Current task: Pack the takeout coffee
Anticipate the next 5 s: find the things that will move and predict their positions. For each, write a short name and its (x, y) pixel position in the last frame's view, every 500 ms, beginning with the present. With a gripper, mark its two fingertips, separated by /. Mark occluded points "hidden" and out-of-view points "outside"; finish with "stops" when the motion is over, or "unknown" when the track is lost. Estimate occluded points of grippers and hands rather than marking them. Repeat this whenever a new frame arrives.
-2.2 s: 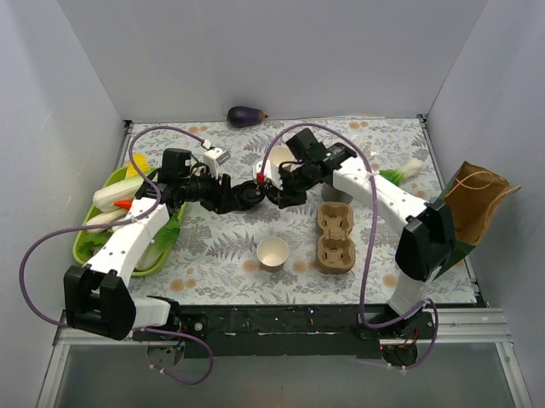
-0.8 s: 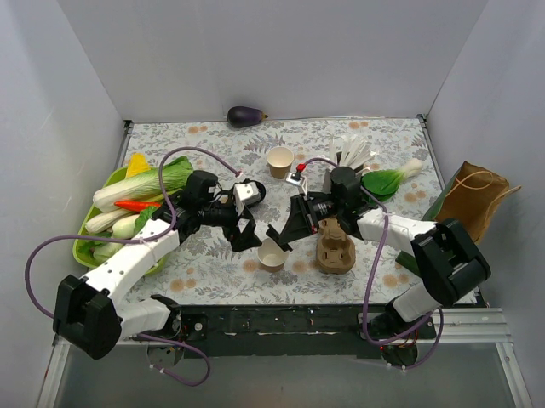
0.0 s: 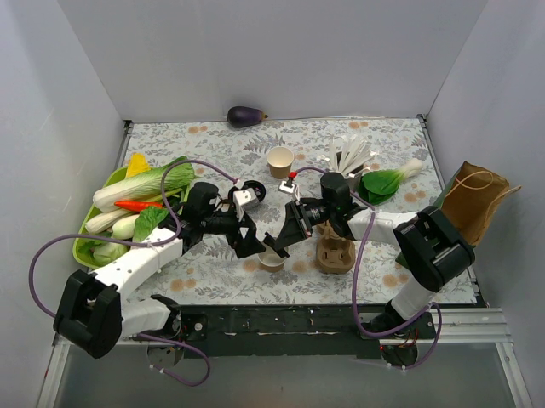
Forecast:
robot's right gripper: (273, 246)/(273, 246) (273, 246)/(273, 246) (273, 243)/(273, 243) (277, 235)/(277, 235) (279, 231)/(279, 231) (280, 231)/(281, 231) (280, 231)/(281, 230) (281, 232)/(282, 231) (278, 237)/(280, 235) stops

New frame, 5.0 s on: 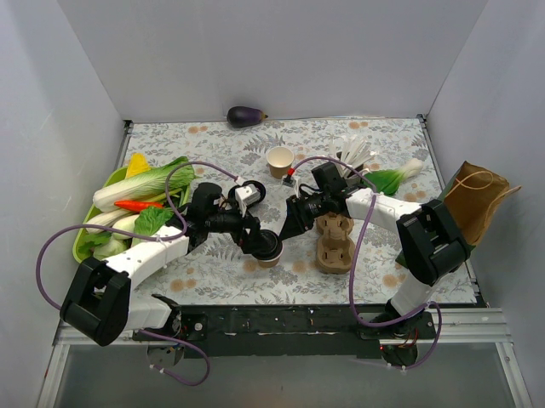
robot's left gripper: (261, 227)/(272, 245) (248, 210)/(264, 227) (237, 212)/(255, 226) (239, 217)/(256, 232) (242, 218)/(258, 232) (237, 216)/(253, 233) (240, 240)/(250, 262) (246, 237)/(256, 258) (250, 234)/(260, 253) (253, 233)/(263, 252) (252, 225)/(263, 243)
robot's right gripper: (279, 237)/(281, 235) (279, 237)/(281, 235) (279, 237)/(281, 235) (279, 237)/(281, 235) (279, 234)/(281, 232) (280, 229)/(283, 223) (276, 235)/(281, 224) (272, 239)/(278, 229) stops

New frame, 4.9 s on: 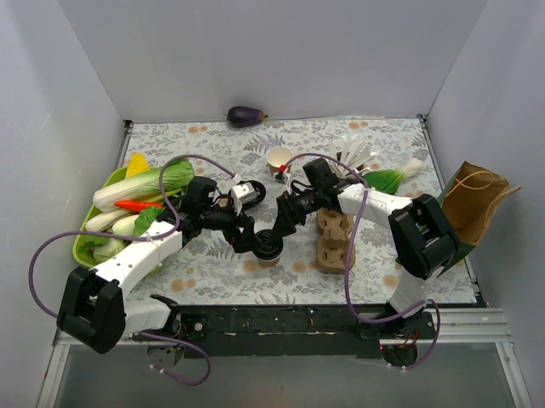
robot's left gripper: (253, 227)/(264, 245) (241, 212)/(258, 225) (245, 220)/(260, 234) (252, 238)/(265, 244) (254, 245)/(266, 245) (255, 245)/(267, 242) (254, 244)/(266, 242) (252, 243)/(265, 242) (253, 243)/(266, 242) (254, 249)/(266, 242) (255, 253)/(265, 243)
robot's right gripper: (269, 237)/(275, 230) (270, 238)/(278, 231) (272, 241)/(280, 234) (273, 242)/(279, 236) (274, 243)/(277, 241) (275, 241)/(277, 240) (273, 237)/(276, 234) (280, 235)/(283, 235) stops

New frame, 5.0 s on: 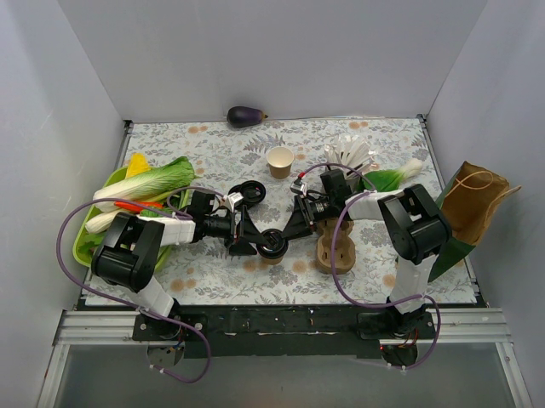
robot's left gripper: (255, 253)/(265, 243) (253, 249)/(263, 242) (249, 249)/(260, 242) (250, 247)/(260, 241) (246, 250)/(258, 242) (247, 251)/(258, 242) (248, 253)/(259, 242) (244, 235)/(258, 232) (240, 186)/(256, 197) (220, 184)/(240, 194) (213, 193)/(234, 200)
robot's right gripper: (281, 236)/(284, 239) (281, 235)/(284, 238) (283, 236)/(285, 238) (285, 238)/(289, 240) (286, 239)/(289, 241) (286, 240)/(288, 242) (286, 239)/(289, 241) (285, 230)/(292, 228) (283, 243)/(280, 219) (280, 251)/(273, 224) (276, 251)/(269, 229)

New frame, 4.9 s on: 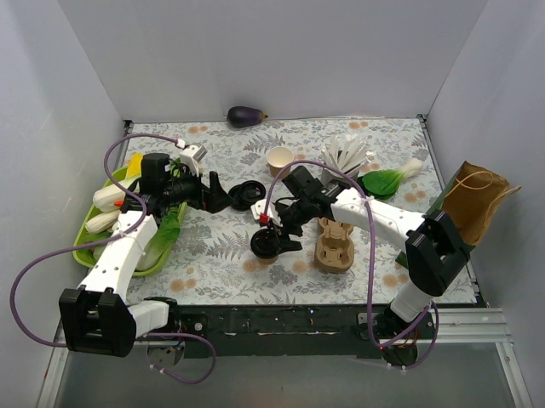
brown paper cup: (267, 249) (265, 249) (264, 250) (270, 238) (286, 195) (274, 184) (266, 179) stops
black cup lid: (266, 243) (264, 243) (263, 246) (269, 232) (286, 189) (273, 179) (265, 174) (262, 171) stops
robot's left gripper: (213, 192)/(234, 200) (211, 191)/(231, 196) (210, 189)/(229, 192) (214, 187)/(231, 190) (216, 176)/(232, 179) (213, 172)/(230, 177) (212, 174)/(230, 178) (213, 176)/(230, 178) (214, 173)/(230, 175) stops
robot's right gripper: (276, 252)/(269, 228) (275, 253)/(268, 229) (265, 256)/(258, 233) (266, 247)/(260, 227) (284, 191)/(288, 173) (269, 184)/(274, 167) (259, 179)/(263, 163) (257, 176)/(263, 158) (258, 170)/(268, 150) (302, 213)/(318, 196) (331, 232)/(347, 226)

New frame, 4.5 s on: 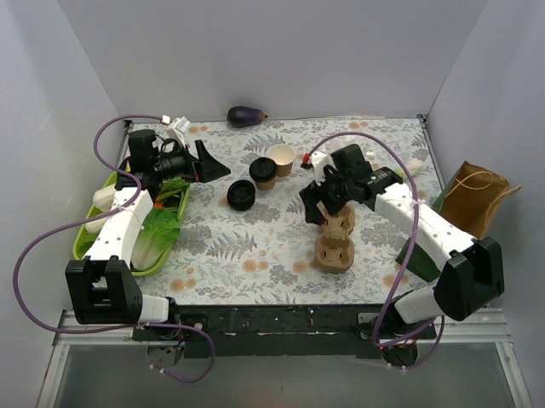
robot's right gripper: (307, 218)/(323, 202) (331, 232)/(347, 226) (328, 235)/(344, 230) (329, 234)/(343, 230) (328, 235)/(342, 230) (333, 232)/(341, 228) (330, 227)/(343, 220) (328, 234)/(343, 225) (329, 234)/(340, 228) (327, 236)/(339, 229) (331, 231)/(338, 225)

